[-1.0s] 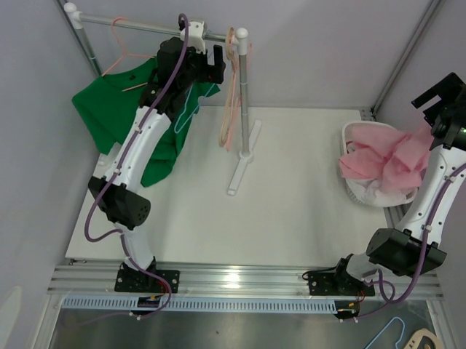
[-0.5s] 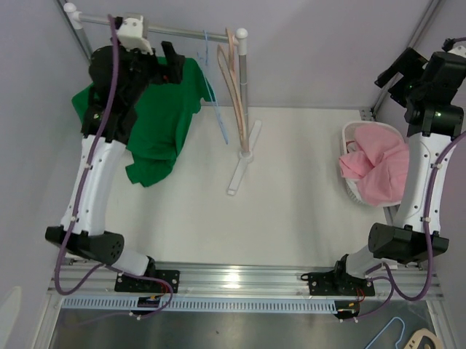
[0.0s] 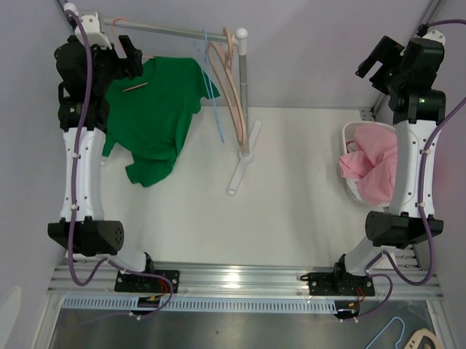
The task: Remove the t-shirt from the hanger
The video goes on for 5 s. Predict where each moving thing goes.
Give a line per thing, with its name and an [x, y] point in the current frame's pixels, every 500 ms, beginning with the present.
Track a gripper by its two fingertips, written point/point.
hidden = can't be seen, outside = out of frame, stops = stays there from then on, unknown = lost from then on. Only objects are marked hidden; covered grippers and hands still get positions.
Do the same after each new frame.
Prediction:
green t-shirt: [146, 115] [146, 115] [147, 116] [148, 117] [145, 114] [156, 144] [155, 162] [155, 162] [167, 188] [174, 202] [177, 201]
pink wire hanger: [131, 70] [131, 70] [133, 71] [133, 74] [123, 70] [126, 99] [123, 121] [134, 119] [140, 116] [119, 172] [119, 141]
blue wire hanger: [209, 87] [209, 87] [209, 87] [212, 87] [209, 87] [203, 86] [208, 87] [202, 86] [203, 85] [210, 81] [200, 84]
robot's left gripper: [108, 52]/[139, 52] [106, 49]/[131, 46] [132, 51]/[135, 51] [139, 52]/[139, 52] [127, 41]/[127, 41] [120, 75]/[120, 75] [113, 98]/[113, 98] [128, 95]/[128, 95] [139, 82]/[139, 82] [123, 134]/[123, 134] [110, 101]/[110, 101]
robot's right gripper: [362, 66]/[389, 82] [356, 65]/[382, 80] [352, 68]/[378, 82] [343, 72]/[370, 84] [315, 73]/[345, 73] [204, 181]/[215, 156] [149, 211]/[158, 186] [147, 211]/[148, 211] [168, 232]/[168, 232] [176, 191]/[185, 184] [170, 204]/[188, 189]

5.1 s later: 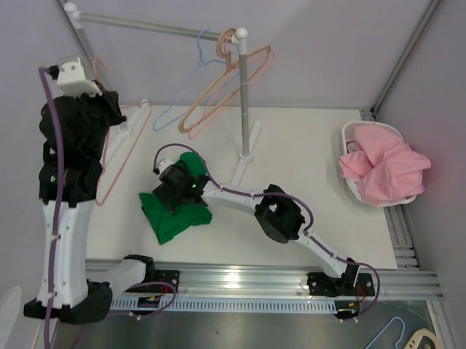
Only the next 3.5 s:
green t-shirt: [177, 201] [220, 248] [319, 119] [395, 125] [389, 153] [389, 154] [396, 155] [398, 155]
pink wire hanger: [119, 137] [145, 94] [163, 70] [185, 74] [186, 82] [186, 82] [192, 82] [191, 84]
blue wire hanger: [198, 84] [213, 79] [200, 83] [205, 79] [203, 83] stops
robot's left gripper: [116, 92]/[116, 92] [150, 63]/[150, 63] [164, 38]/[164, 38] [194, 47]/[194, 47] [195, 51]/[204, 53] [155, 51]/[184, 55] [127, 119]/[155, 117] [160, 167]/[182, 166]
robot's right gripper: [171, 205]/[188, 189] [225, 231]/[227, 230] [338, 117]/[341, 118] [414, 115]/[416, 117] [401, 97]/[424, 119] [378, 83]/[404, 100] [332, 118]/[357, 126] [298, 165]/[320, 166]

